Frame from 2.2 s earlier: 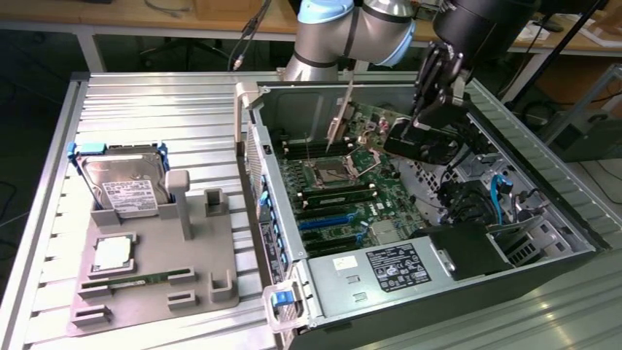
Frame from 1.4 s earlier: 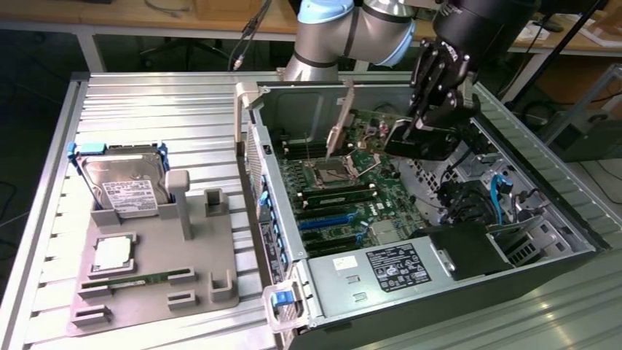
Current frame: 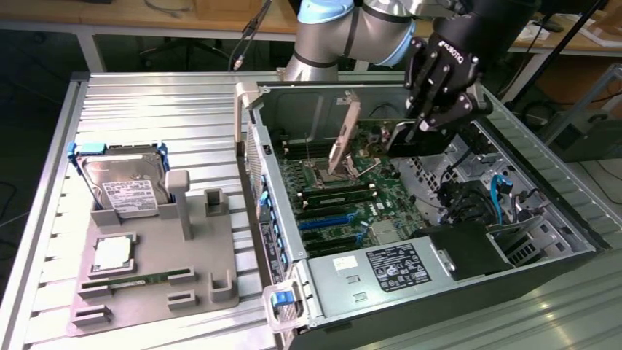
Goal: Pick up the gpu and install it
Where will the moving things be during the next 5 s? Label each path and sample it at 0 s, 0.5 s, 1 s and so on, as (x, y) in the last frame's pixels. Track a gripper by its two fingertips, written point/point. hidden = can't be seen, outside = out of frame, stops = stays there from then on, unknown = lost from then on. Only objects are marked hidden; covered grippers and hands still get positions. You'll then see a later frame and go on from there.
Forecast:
green graphics card with black fan: (393, 137) (393, 139) (393, 141) (393, 142) (393, 144) (393, 146) (395, 149) (396, 151) (399, 154) (402, 156) (405, 158)

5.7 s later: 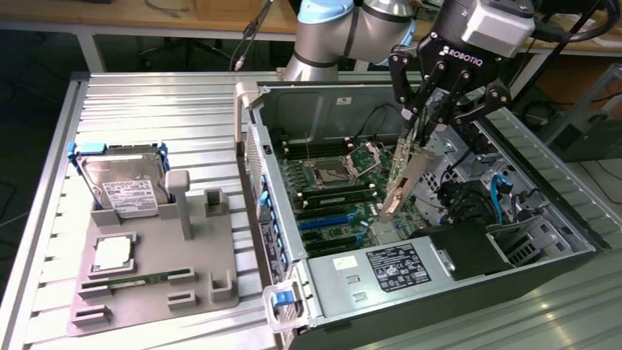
green graphics card with black fan: (409, 161) (413, 163) (416, 164) (419, 165) (421, 165) (424, 165) (426, 165) (427, 163) (428, 163) (426, 164) (422, 165)

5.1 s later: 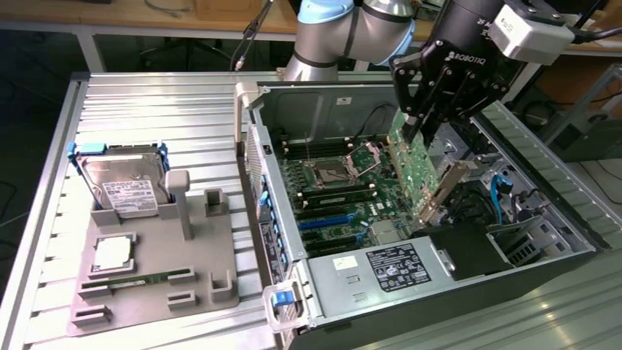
green graphics card with black fan: (421, 165) (418, 165) (415, 164) (411, 162) (408, 160) (405, 158) (402, 156) (399, 154) (396, 151) (394, 148) (391, 145)

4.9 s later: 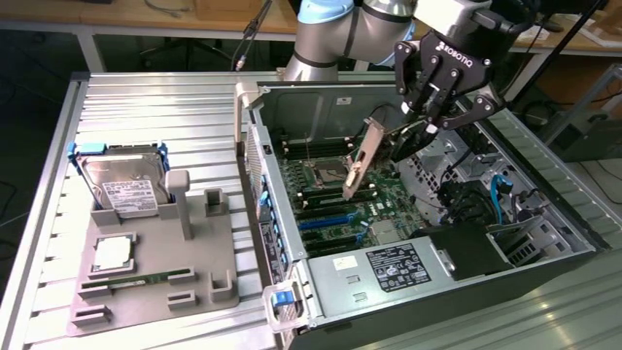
gripper: (405, 130)/(415, 139) (405, 130)/(414, 139) (401, 133)/(410, 142) (400, 135)/(408, 144) stops

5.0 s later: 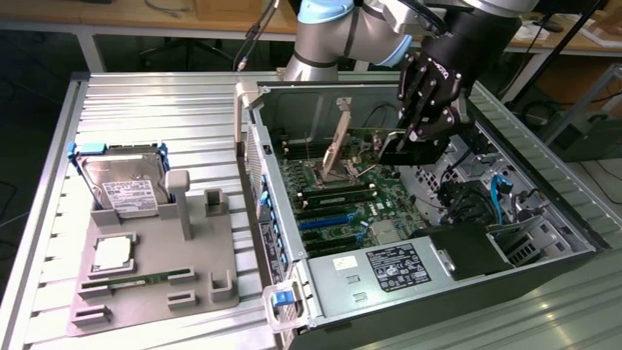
green graphics card with black fan: (388, 146) (387, 147) (387, 147) (387, 148) (386, 149) (385, 150) (384, 152) (383, 154) (382, 157) (380, 160) (379, 163)
gripper: (399, 137)/(404, 146) (399, 138)/(404, 147) (399, 138)/(404, 147) (399, 138)/(404, 148) (398, 139)/(404, 148) (398, 140)/(403, 149) (397, 142)/(402, 151) (395, 145)/(401, 154) (394, 147)/(400, 156) (393, 150)/(398, 159) (390, 154)/(396, 163)

